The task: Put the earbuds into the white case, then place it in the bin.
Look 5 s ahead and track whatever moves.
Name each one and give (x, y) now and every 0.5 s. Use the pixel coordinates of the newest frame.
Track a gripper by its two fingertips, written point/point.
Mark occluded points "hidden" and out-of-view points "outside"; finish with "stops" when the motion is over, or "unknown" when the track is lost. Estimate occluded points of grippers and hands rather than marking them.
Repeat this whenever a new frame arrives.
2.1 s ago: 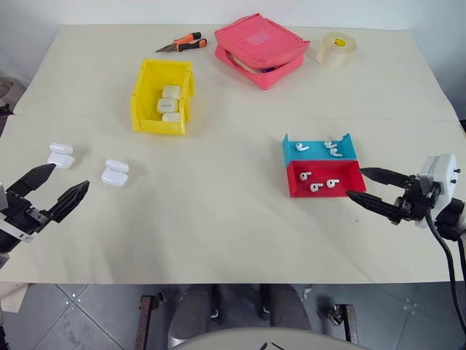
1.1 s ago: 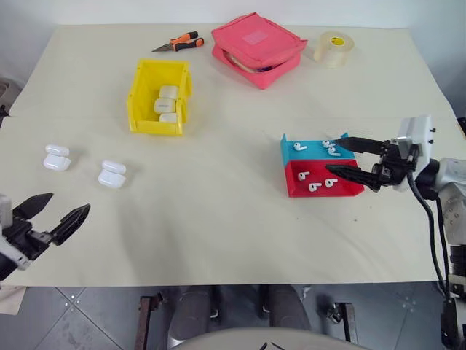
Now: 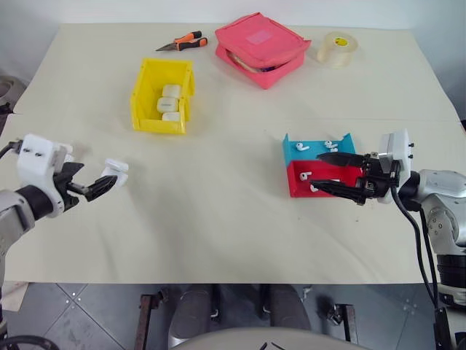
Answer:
white earbud charging case: (115, 172) (115, 172) (115, 172) (116, 170) (114, 171) (154, 147) (226, 132) (271, 157) (288, 151) (293, 166) (288, 180)
left gripper: (84, 165)/(117, 176) (100, 166)/(127, 179) (106, 168)/(130, 183) (113, 162)/(135, 177) (111, 165)/(132, 181) (151, 145)/(168, 159) (222, 125)/(241, 149) (268, 146)/(280, 176) (286, 141)/(296, 168) (291, 155)/(300, 184) (286, 169)/(296, 197)
right gripper: (317, 156)/(309, 182) (317, 156)/(310, 182) (318, 156)/(311, 182) (318, 155)/(311, 181) (317, 156)/(309, 181) (320, 155)/(311, 180) (332, 165)/(319, 189) (348, 173)/(330, 194) (349, 175)/(329, 195) (348, 172)/(330, 192) (353, 174)/(337, 196)

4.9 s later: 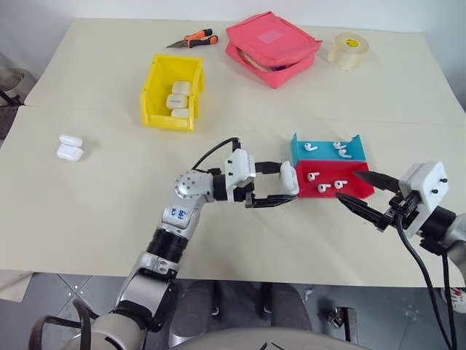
white earbud charging case: (289, 179) (283, 184) (276, 187) (272, 190) (272, 191) (273, 196) (272, 197) (275, 196) (282, 192) (285, 190) (279, 186)
white earbud: (323, 187) (323, 187) (323, 187) (323, 187) (323, 187) (323, 187) (323, 187) (316, 182) (301, 174) (288, 168) (280, 166)
left gripper: (287, 168)/(297, 196) (281, 172)/(293, 201) (274, 175)/(286, 203) (269, 177)/(282, 205) (269, 179)/(282, 207) (271, 184)/(284, 212) (270, 185)/(282, 213) (273, 183)/(285, 213) (279, 178)/(290, 210) (283, 176)/(292, 211) (277, 173)/(288, 208)
right gripper: (353, 172)/(336, 193) (355, 183)/(340, 207) (341, 177)/(333, 200) (328, 174)/(325, 196) (323, 175)/(322, 197) (319, 179)/(321, 197) (317, 183)/(318, 193) (311, 178)/(311, 187) (299, 169)/(296, 177) (288, 163)/(283, 171) (281, 161)/(275, 168)

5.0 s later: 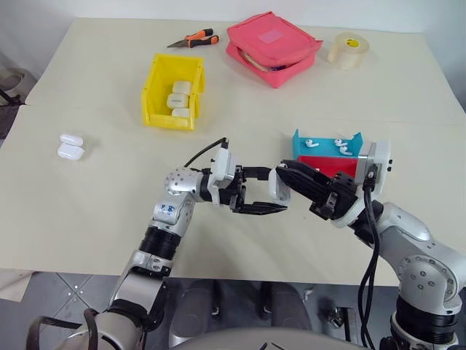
white earbud charging case: (279, 186) (277, 179) (287, 195) (285, 188) (279, 175) (275, 171) (271, 163) (274, 164) (278, 167) (280, 171) (279, 174)
white earbud: (280, 166) (277, 163) (270, 157) (275, 156) hidden hidden (368, 238) stops
left gripper: (277, 173)/(288, 208) (275, 166)/(288, 200) (283, 178)/(295, 215) (282, 172)/(292, 207) (276, 164)/(287, 194) (272, 160)/(284, 190) (268, 152)/(280, 181) (272, 154)/(284, 182) (275, 157)/(288, 186) (278, 160)/(290, 190) (277, 162)/(289, 193)
right gripper: (281, 161)/(275, 168) (277, 158)/(272, 165) (270, 152)/(264, 159) (275, 151)/(269, 158) (272, 141)/(268, 147) (280, 152)/(275, 157) (350, 145)/(347, 149) (361, 165)/(352, 171) (364, 168)/(350, 185) (357, 173)/(352, 195) (346, 172)/(346, 194)

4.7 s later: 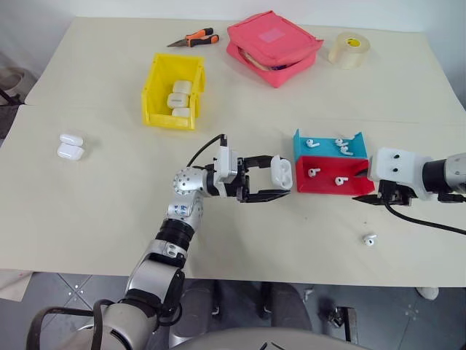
white earbud: (341, 181) (341, 181) (341, 181) (341, 181) (340, 179) (340, 178) (333, 163) (316, 144) (290, 157) (283, 157) (284, 161)
right gripper: (355, 175)/(352, 198) (341, 170)/(343, 192) (334, 169)/(339, 190) (334, 169)/(338, 189) (335, 171)/(338, 186) (336, 173)/(337, 182) (331, 158)/(330, 168) (317, 139)/(311, 148) (291, 151)/(285, 160) (285, 151)/(278, 161) (285, 154)/(279, 167)

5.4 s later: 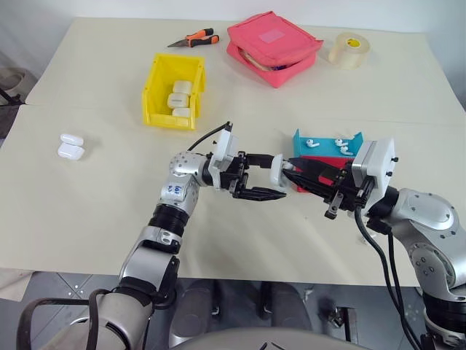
white earbud charging case: (281, 172) (277, 165) (271, 155) (262, 144) (255, 138) (250, 136) (246, 135) (245, 134) (245, 135) (245, 135) (263, 150)
white earbud: (286, 166) (281, 158) (275, 149) (265, 137) (258, 131) (253, 129) (249, 128) (248, 126) (248, 128) (248, 128) (266, 143)
white earbud: (312, 144) (312, 144) (312, 144) (314, 144) (313, 143) (311, 143) (310, 142) (307, 141) (306, 140) (306, 136) (310, 140)
left gripper: (280, 160)/(286, 195) (275, 154)/(284, 186) (268, 145)/(280, 175) (258, 135)/(272, 164) (251, 130)/(268, 157) (246, 128)/(263, 155) (241, 126)/(259, 152) (240, 125)/(258, 151) (240, 126)/(258, 152) (240, 127)/(258, 153) (259, 141)/(275, 169)
right gripper: (288, 159)/(282, 171) (291, 155)/(283, 171) (309, 151)/(298, 171) (382, 154)/(367, 170) (405, 158)/(389, 172) (366, 147)/(354, 161) (327, 136)/(319, 150) (307, 131)/(301, 146) (304, 136)/(299, 148) (303, 133)/(299, 141) (309, 137)/(304, 144)

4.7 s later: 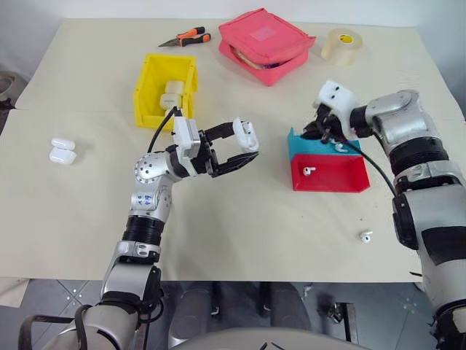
white earbud charging case: (245, 136) (275, 159) (285, 177) (286, 182) (289, 180) (291, 176) (292, 177) (293, 178) (290, 179) (286, 179) (286, 175)
white earbud: (248, 128) (278, 153) (290, 171) (291, 175) (295, 173) (297, 169) (298, 169) (299, 171) (295, 171) (291, 171) (291, 167)
white earbud: (306, 131) (312, 146) (318, 161) (312, 170) (301, 174) (296, 176) (298, 179) (300, 178) (297, 177) (293, 176) (291, 175)
left gripper: (241, 128)/(259, 153) (271, 149)/(285, 179) (283, 166)/(294, 197) (285, 170)/(294, 203) (288, 167)/(297, 202) (290, 164)/(300, 199) (291, 166)/(300, 199) (291, 167)/(299, 200) (288, 167)/(297, 200) (284, 168)/(293, 200) (283, 164)/(293, 195)
right gripper: (304, 129)/(300, 136) (313, 142)/(307, 150) (319, 157)/(312, 165) (313, 166)/(306, 172) (303, 169)/(295, 177) (298, 171)/(291, 179) (300, 174)/(292, 182) (303, 173)/(294, 181) (300, 172)/(291, 180) (295, 171)/(287, 179) (294, 170)/(285, 177)

